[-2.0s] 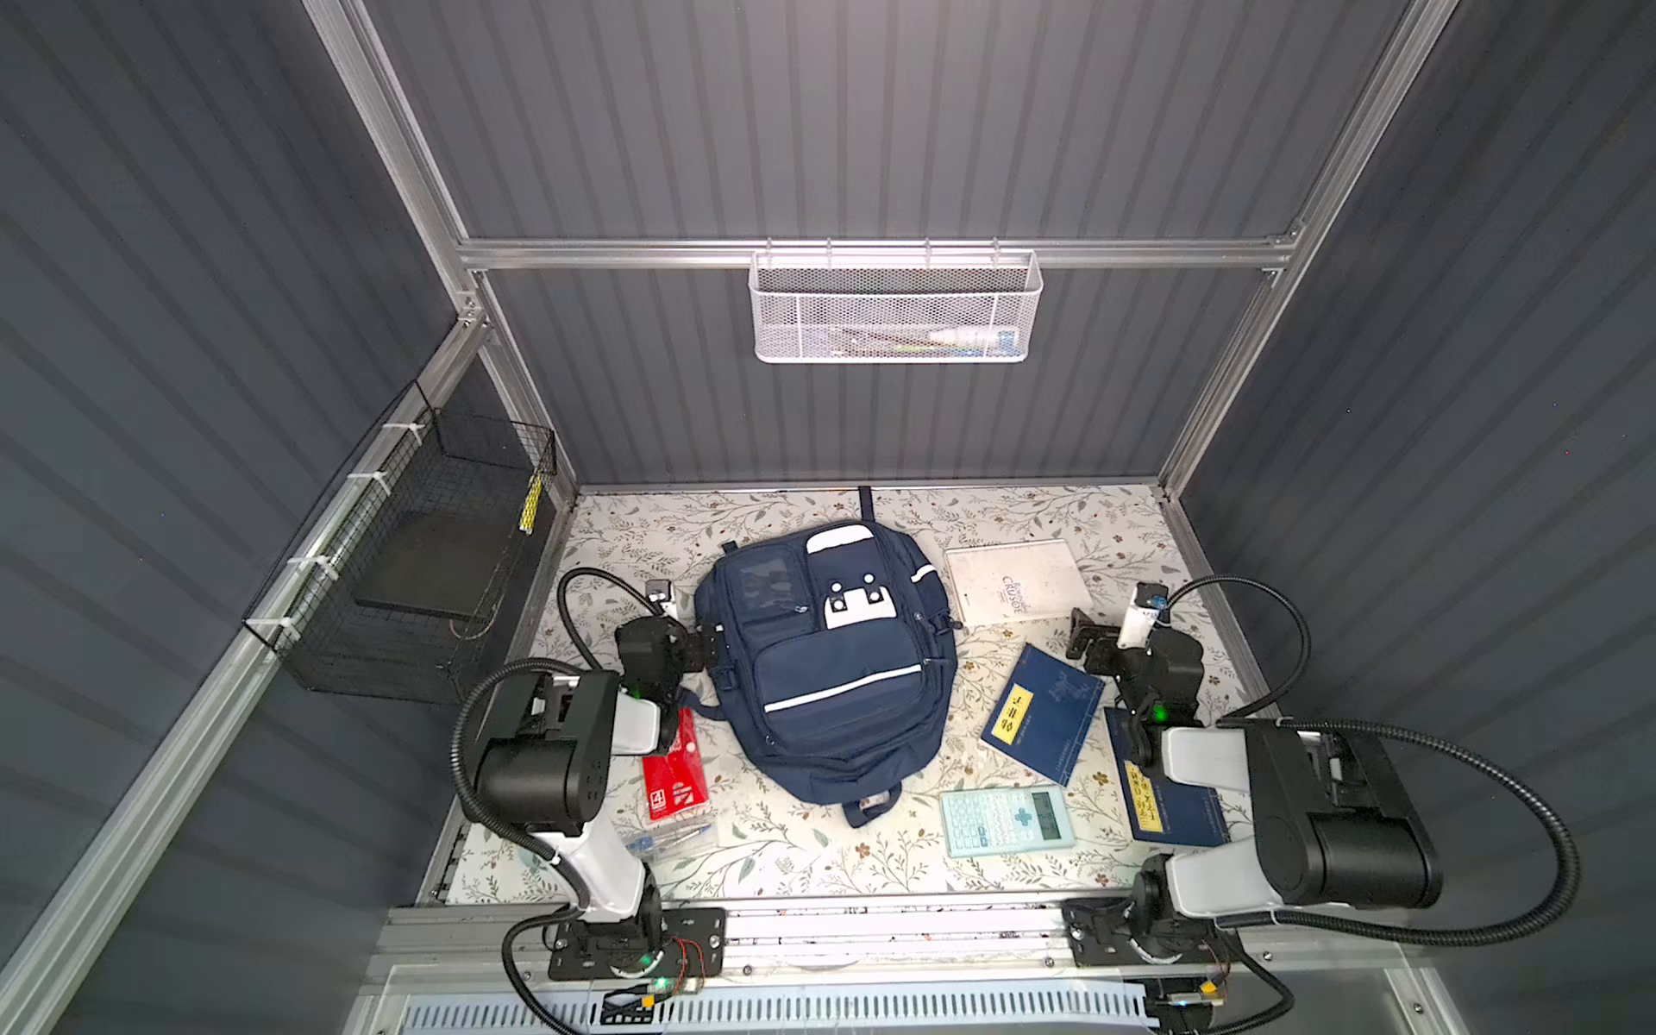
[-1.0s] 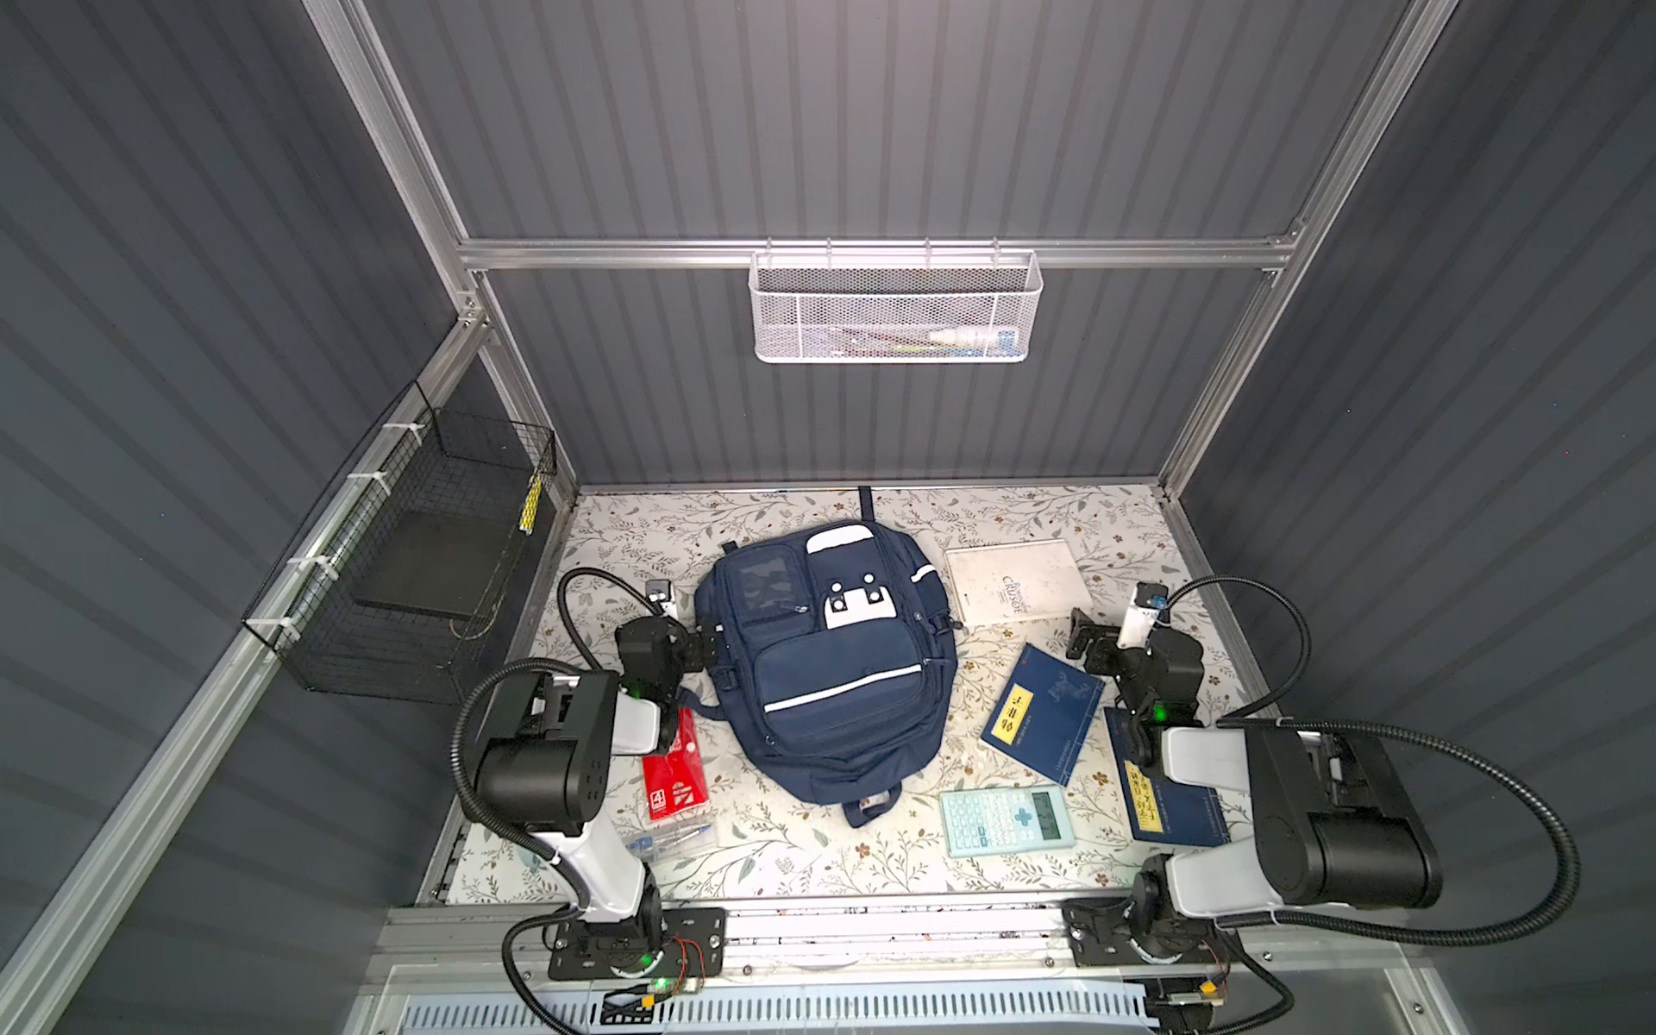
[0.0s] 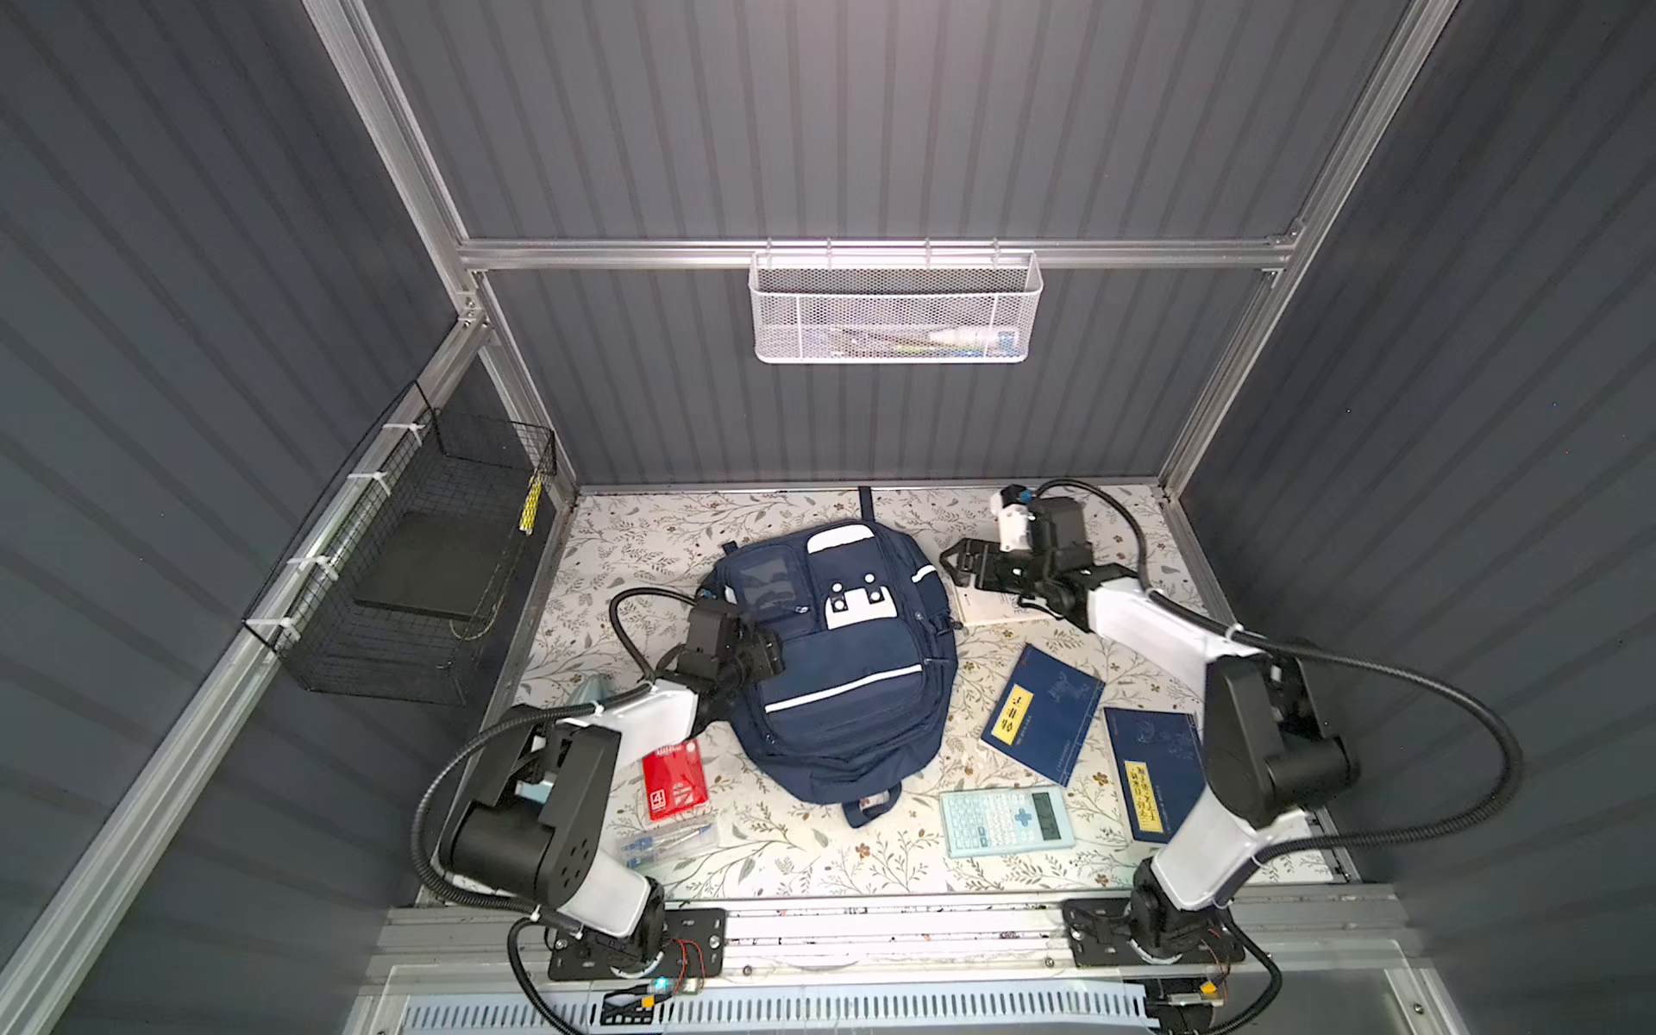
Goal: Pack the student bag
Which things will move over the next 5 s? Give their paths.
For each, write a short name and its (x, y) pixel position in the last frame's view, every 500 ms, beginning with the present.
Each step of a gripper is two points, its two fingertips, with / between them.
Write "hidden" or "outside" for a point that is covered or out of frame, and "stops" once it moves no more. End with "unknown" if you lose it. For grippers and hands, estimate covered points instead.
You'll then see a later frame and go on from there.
navy backpack: (825, 660) (850, 633) (839, 624) (846, 623) (845, 608) (840, 594) (836, 580) (828, 581) (817, 585) (811, 586) (803, 590)
robot's left gripper: (739, 654)/(778, 641) (765, 604)/(788, 596) (764, 545)/(806, 533) (765, 682)/(811, 674) (756, 654)/(784, 645) (735, 594)/(776, 583) (743, 662)/(783, 651) (754, 665)/(789, 654) (754, 656)/(788, 644) (783, 701)/(810, 697) (800, 692)/(824, 692)
robot's right gripper: (942, 558)/(984, 564) (931, 605)/(942, 606) (922, 635)/(950, 632) (947, 604)/(986, 600) (935, 655)/(952, 654) (930, 624)/(957, 601) (933, 632)/(938, 597) (907, 641)/(907, 640) (883, 682)/(882, 655) (866, 668)/(867, 667) (851, 667)/(851, 666)

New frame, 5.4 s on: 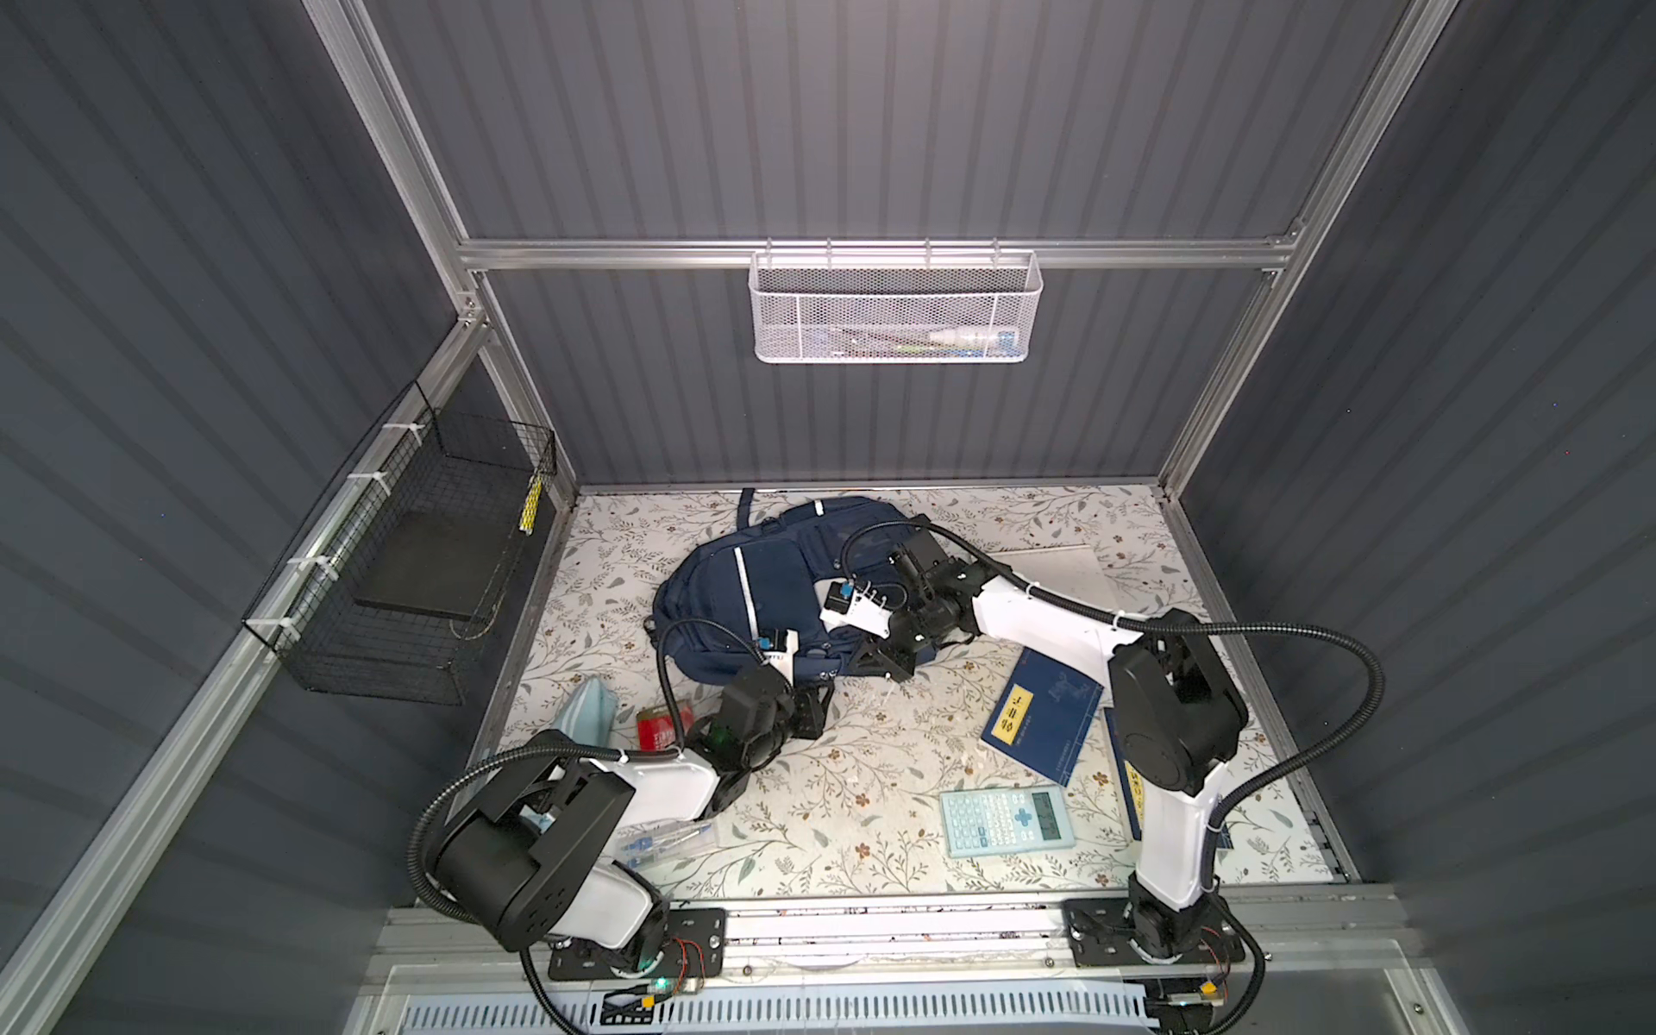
navy backpack: (797, 593) (795, 593) (794, 593) (806, 593) (821, 596) (827, 600) (835, 601) (832, 604) (829, 611) (839, 616) (842, 618)
robot's left gripper: (814, 684)/(833, 685) (832, 681)/(834, 681) (826, 687)/(828, 687) (780, 684)/(782, 684) (799, 688)/(800, 687) (796, 687)/(798, 686) (758, 669)/(759, 668) (745, 667)/(746, 666) (740, 667)/(741, 666) (711, 642)/(719, 636) (737, 682)/(773, 679)
robot's right gripper: (848, 668)/(848, 667) (847, 667)/(847, 666) (850, 667)/(850, 666) (863, 668)/(863, 667) (829, 693)/(843, 634) (818, 676)/(819, 674) (823, 677)/(823, 675) (820, 694)/(826, 663) (784, 679)/(784, 677) (806, 688)/(806, 684) (812, 691)/(813, 687)

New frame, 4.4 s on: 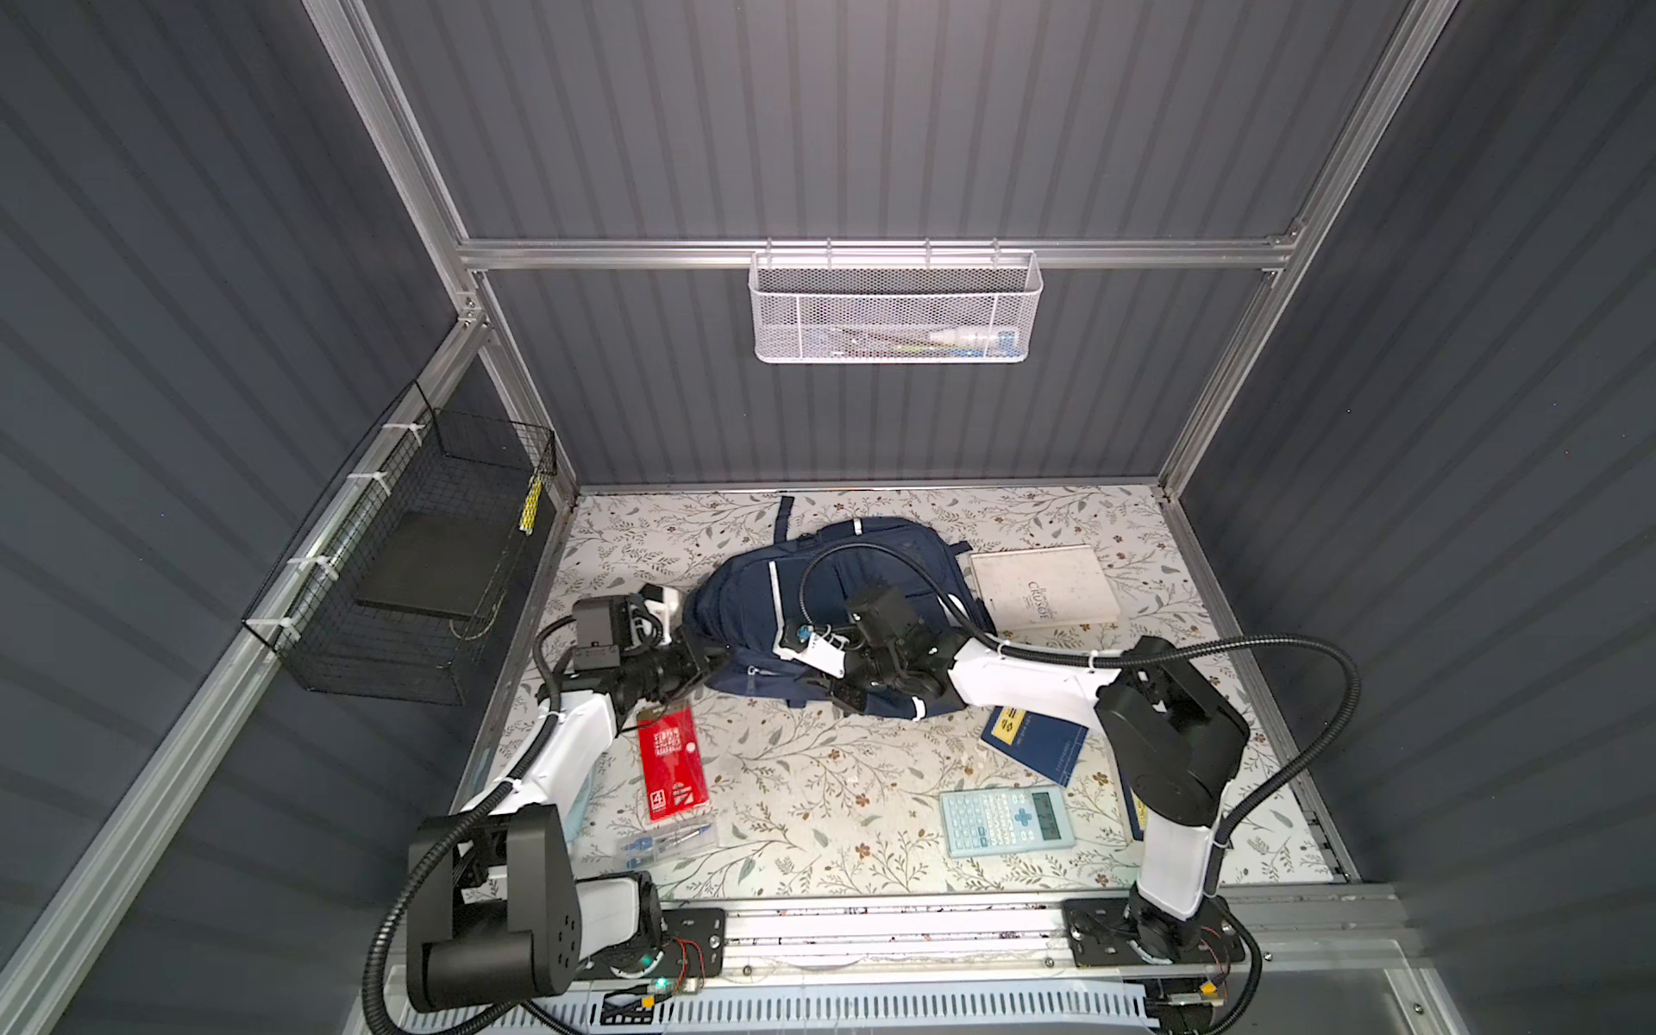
robot's left gripper: (727, 653)/(732, 648) (736, 678)/(768, 673) (755, 706)/(783, 708) (772, 704)/(776, 704) (759, 692)/(761, 691) (787, 713)/(790, 713) (790, 705)/(792, 705) (706, 669)/(708, 668) (785, 707)/(788, 707) (794, 711)/(797, 710) (727, 673)/(730, 673)
robot's right gripper: (796, 680)/(797, 677) (812, 692)/(813, 689) (812, 690)/(813, 687) (814, 694)/(815, 691) (806, 692)/(806, 688) (815, 704)/(816, 700) (813, 701)/(814, 698) (829, 693)/(830, 690) (840, 702)/(852, 654) (819, 700)/(819, 698) (858, 680)/(859, 665)

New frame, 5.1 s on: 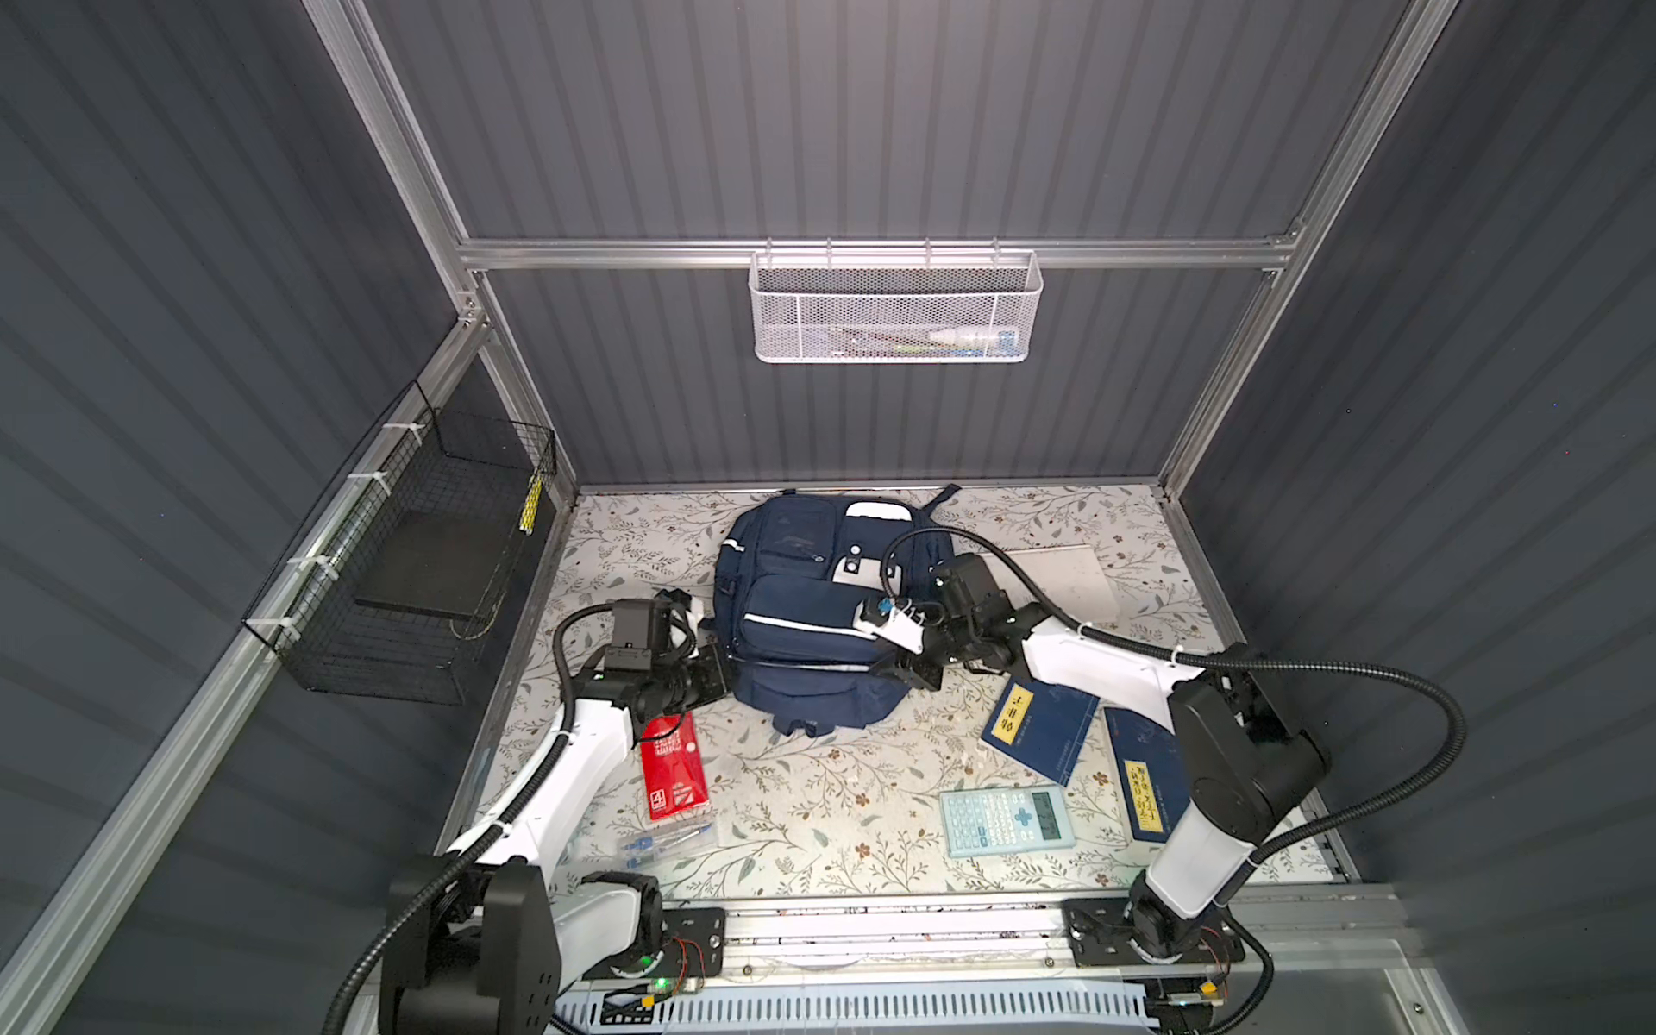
blue book with yellow label: (1043, 712) (1043, 712) (1043, 712) (1043, 712) (1043, 712) (1043, 712) (1043, 712) (1045, 702) (1041, 696) (1052, 701) (1062, 680)
robot's left gripper: (737, 673)/(739, 672) (823, 710)/(825, 710) (763, 691)/(765, 690) (729, 663)/(732, 662) (721, 692)/(753, 681) (840, 628)/(896, 637) (1003, 676)/(1035, 689) (1006, 690)/(1008, 691) (1001, 680)/(1001, 680) (1006, 712)/(1007, 712) (973, 633)/(1012, 642)
robot's right gripper: (868, 674)/(873, 648) (834, 716)/(840, 679) (841, 717)/(841, 714) (875, 695)/(875, 693) (889, 707)/(902, 670) (978, 634)/(1036, 636) (1056, 712)/(1104, 748) (1053, 707)/(1083, 739) (1052, 699)/(1071, 726) (1049, 711)/(1051, 714) (1073, 681)/(1075, 684)

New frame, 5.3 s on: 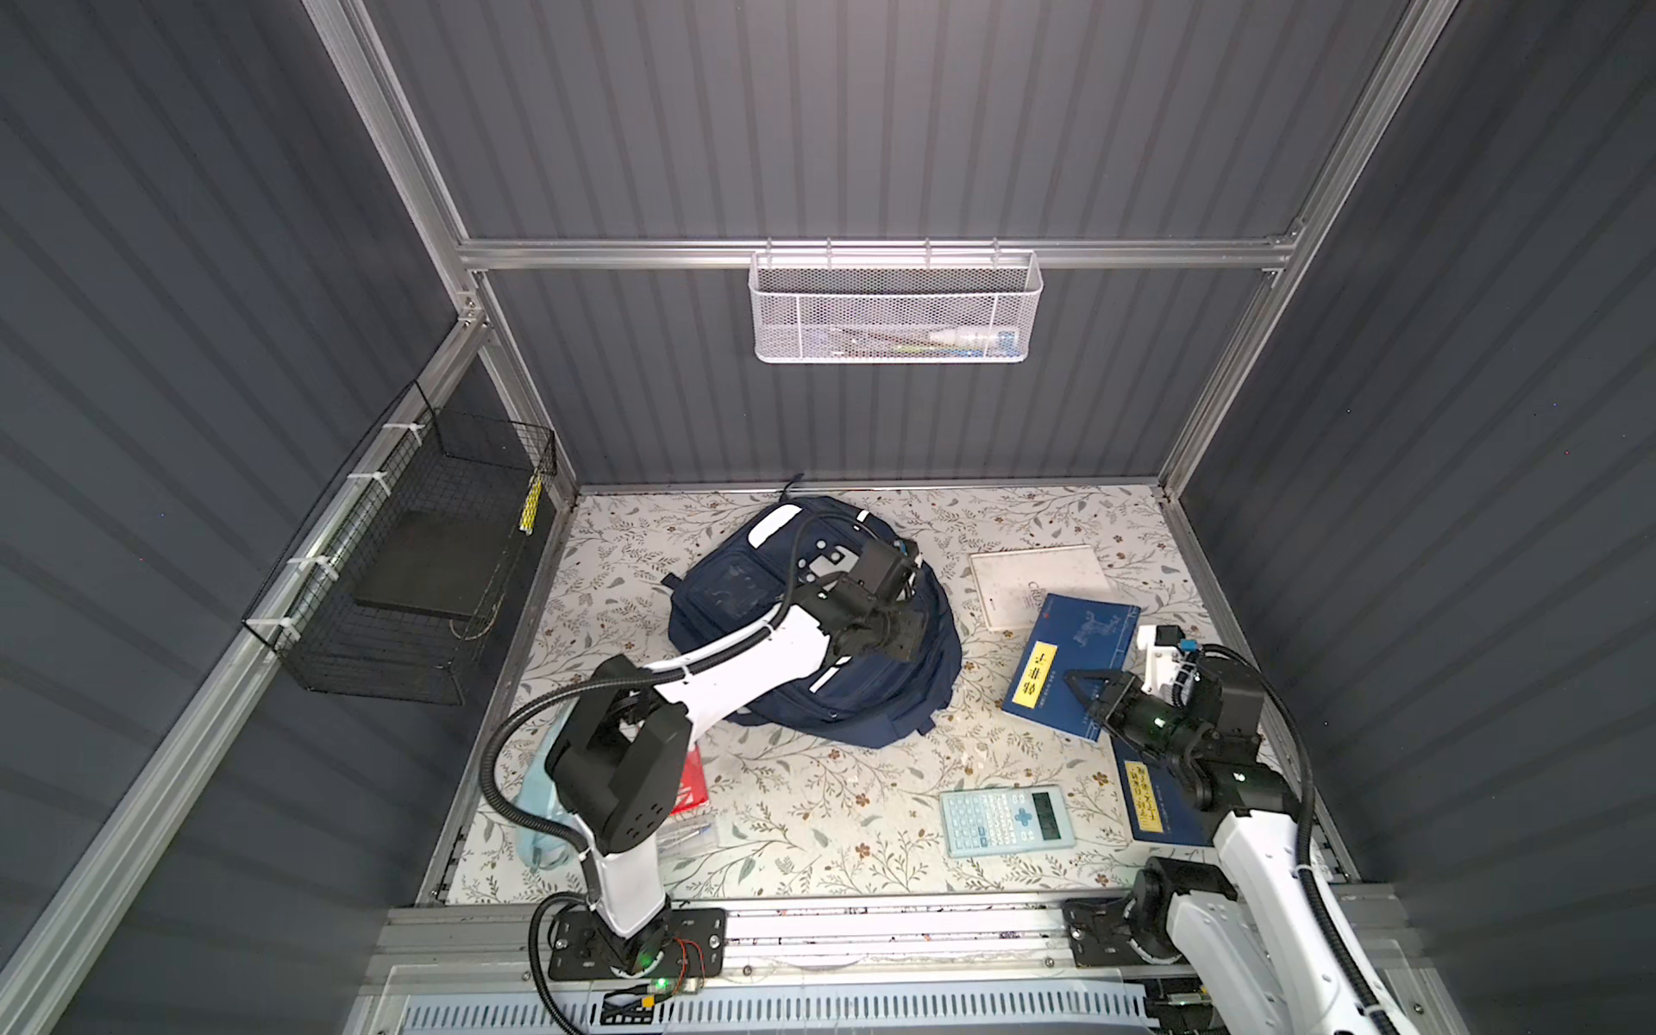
navy backpack: (812, 618) (813, 617) (827, 624) (846, 637) (845, 637) (842, 638) (839, 639) (829, 635) stops
blue book with yellow label: (1069, 665) (1032, 655) (953, 637) (903, 613) hidden hidden hidden hidden hidden hidden hidden
robot's left gripper: (888, 621)/(923, 633) (883, 651)/(884, 652) (861, 565)/(863, 565) (871, 569)/(873, 570) (872, 573)/(874, 573) (870, 575)/(872, 576) (873, 602)/(878, 603) (930, 631)/(988, 648) (1013, 689)/(1068, 710) (1038, 715)/(1074, 727) (1079, 740)/(1094, 745)
robot's right gripper: (1067, 676)/(1069, 679) (1041, 669)/(1043, 671) (962, 658)/(964, 660) (850, 611)/(853, 613) (833, 604)/(851, 618) (829, 617)/(848, 632) (982, 672)/(1024, 698) (1122, 691)/(1177, 739) (1163, 707)/(1218, 758) (1140, 705)/(1189, 753) (1122, 687)/(1162, 733)

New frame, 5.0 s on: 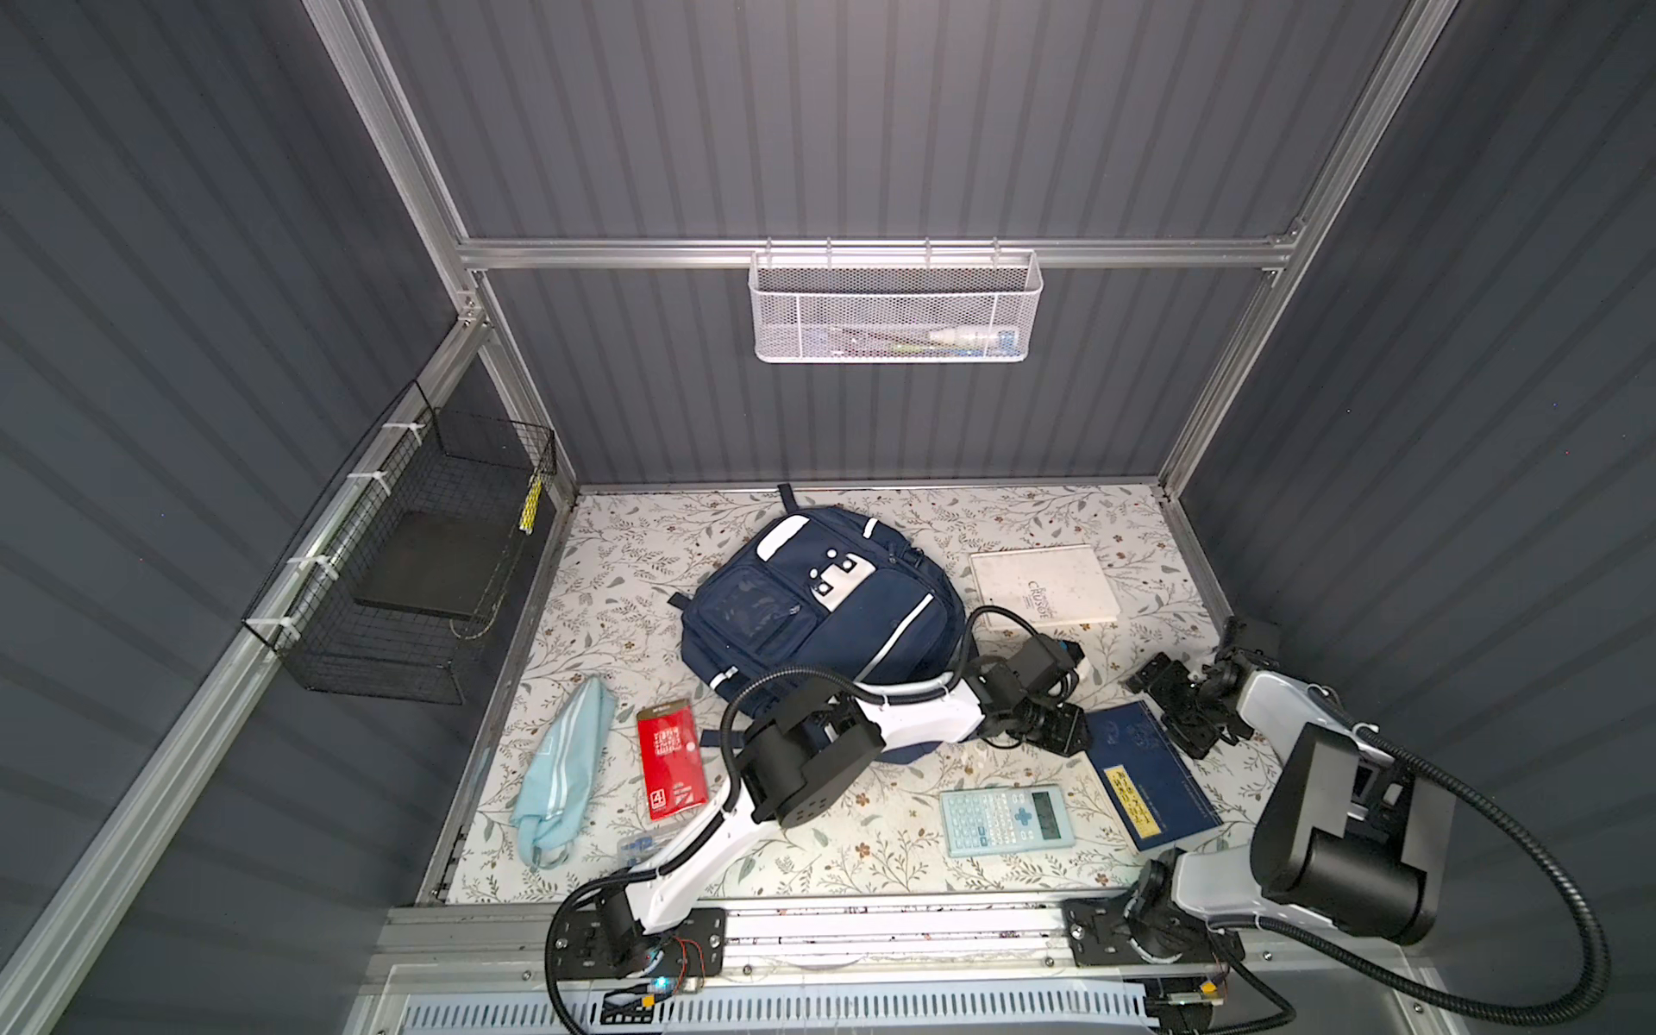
blue book with yellow label: (1146, 776) (1104, 760) (1089, 749) (1087, 740) (1087, 736) (1081, 722) (1066, 701) (1061, 702) (1064, 712) (1072, 708) (1074, 701)
robot's left gripper: (1079, 740)/(1094, 745) (1009, 651)/(1029, 654) (1022, 732)/(1055, 744) (1025, 671)/(1040, 673) (1012, 702)/(1045, 708) (1042, 695)/(1050, 696) (1027, 678)/(1047, 681) (1031, 681)/(1036, 681) (1036, 697)/(1040, 696) (1040, 692)/(1043, 690) (1004, 635)/(1060, 637)
robot's right gripper: (1122, 687)/(1162, 733) (1084, 686)/(1124, 731) (1093, 698)/(1137, 744) (1090, 696)/(1129, 736) (1090, 695)/(1129, 738) (1095, 689)/(1128, 725) (1085, 692)/(1115, 728) (1082, 690)/(1096, 719) (1086, 695)/(1101, 735) (1088, 709)/(1089, 711) (1109, 669)/(1110, 672)

